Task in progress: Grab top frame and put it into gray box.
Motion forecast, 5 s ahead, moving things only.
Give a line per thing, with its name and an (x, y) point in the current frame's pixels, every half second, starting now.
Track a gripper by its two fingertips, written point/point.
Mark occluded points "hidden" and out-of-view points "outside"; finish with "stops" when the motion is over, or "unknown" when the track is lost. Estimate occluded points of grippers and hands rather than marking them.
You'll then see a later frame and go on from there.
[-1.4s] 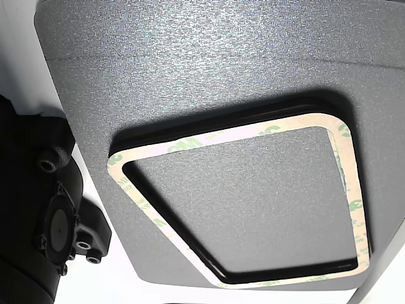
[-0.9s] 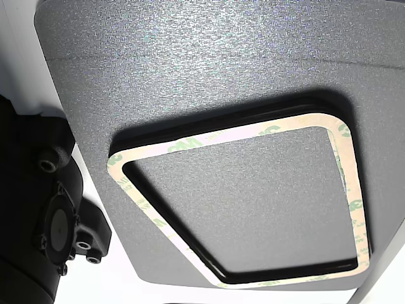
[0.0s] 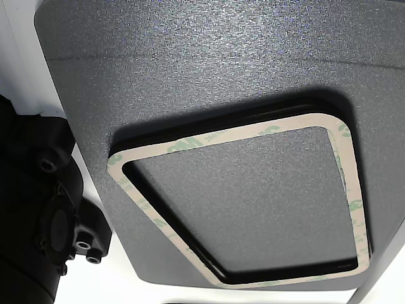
black two-finger gripper: outside outside outside outside outside (315, 226)/(390, 225) (325, 202)/(388, 203) (330, 188)/(384, 190) (333, 179)/(379, 182) (335, 172)/(371, 175) (337, 167)/(365, 169)

